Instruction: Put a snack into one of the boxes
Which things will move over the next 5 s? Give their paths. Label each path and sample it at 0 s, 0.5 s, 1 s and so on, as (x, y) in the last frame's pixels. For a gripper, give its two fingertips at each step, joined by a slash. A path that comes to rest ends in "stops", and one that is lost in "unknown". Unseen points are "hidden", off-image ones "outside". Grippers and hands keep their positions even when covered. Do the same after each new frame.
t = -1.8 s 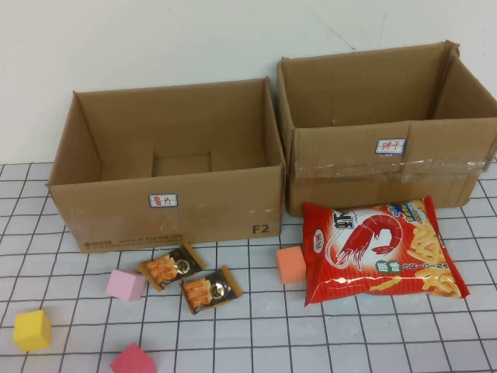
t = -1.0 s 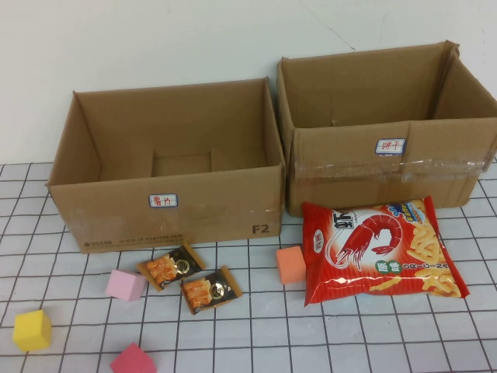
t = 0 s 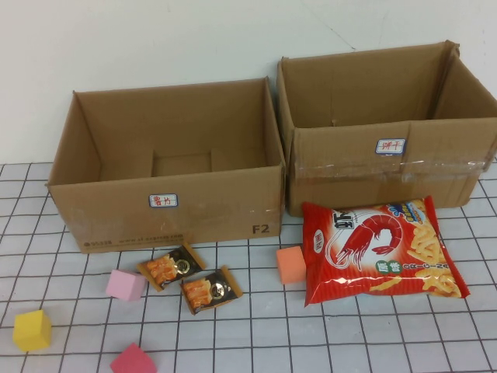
small black and gold snack packet: (211, 291) (211, 291) (211, 291) (211, 291) (211, 291) (232, 241) (266, 159) hidden hidden hidden hidden
robot's left gripper: outside outside (48, 307)/(48, 307) (175, 277)/(184, 282) (199, 275)/(230, 301) (212, 294)/(224, 303) (268, 159)/(277, 164) (332, 59)/(344, 62) (290, 73)/(318, 90) (236, 83)/(236, 83) (193, 239)/(193, 239)

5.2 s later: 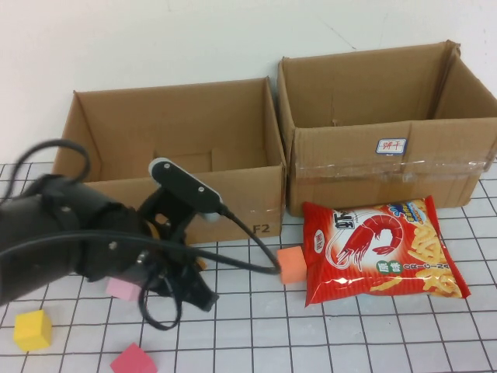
small black and gold snack packet: (172, 267) (172, 267) (172, 267) (172, 267) (172, 267) (172, 267) (172, 267) (172, 266) (172, 266) (172, 266) (185, 257)
robot's left gripper: (193, 276)/(193, 276) (168, 263)/(195, 279) (170, 252)/(197, 266) (164, 260)/(191, 275) (155, 254)/(183, 269) (166, 257)/(195, 268) (172, 237)/(193, 243) (159, 289)/(164, 291) (156, 261)/(194, 289) (172, 259)/(204, 284) (173, 282)/(180, 287)
robot's right gripper: outside outside outside outside outside outside outside outside outside (495, 358)/(495, 358) (494, 360)/(494, 360)

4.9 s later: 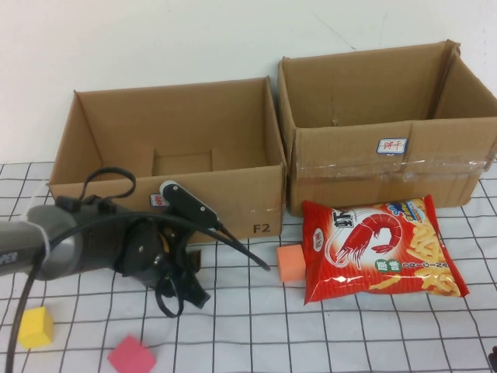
small black and gold snack packet: (172, 266) (237, 221) (306, 134) hidden hidden hidden hidden hidden hidden hidden hidden
red shrimp cracker bag: (381, 250) (381, 250) (381, 250) (381, 250) (381, 250) (381, 250) (379, 249) (372, 245) (356, 249) (340, 148) (255, 51)
orange cube: (292, 264) (292, 264) (292, 264) (292, 264) (292, 264) (292, 264) (292, 264) (292, 264) (280, 265) (273, 265) (273, 264)
robot's left gripper: (180, 277)/(186, 283) (189, 275)/(196, 279) (311, 100)/(319, 102) (339, 78)/(381, 91) (301, 114)/(301, 115) (260, 157)/(261, 157) (222, 211)/(222, 211) (156, 231)/(156, 231) (150, 229)/(150, 230) (140, 232)/(140, 232) outside
robot's right gripper: (495, 361)/(495, 361) (492, 357)/(492, 357) (490, 354)/(490, 354) (489, 355)/(489, 355) outside (457, 295)/(495, 272) (422, 268)/(456, 254) (405, 270)/(420, 267) (390, 272)/(396, 270) (391, 185)/(395, 182) (299, 51)/(305, 48)

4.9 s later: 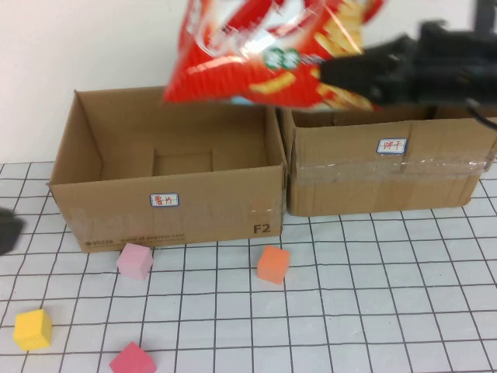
red shrimp cracker bag: (272, 45) (188, 73) (196, 127) (202, 169) stops
robot's left gripper: (12, 226)/(12, 226) outside outside (21, 294)/(21, 294) (35, 307)/(35, 307) (35, 307)/(35, 307) outside outside outside outside outside
robot's right gripper: (323, 69)/(328, 66) (227, 65)/(239, 59) (265, 85)/(270, 80) (426, 86)/(427, 85) outside outside outside outside outside stops

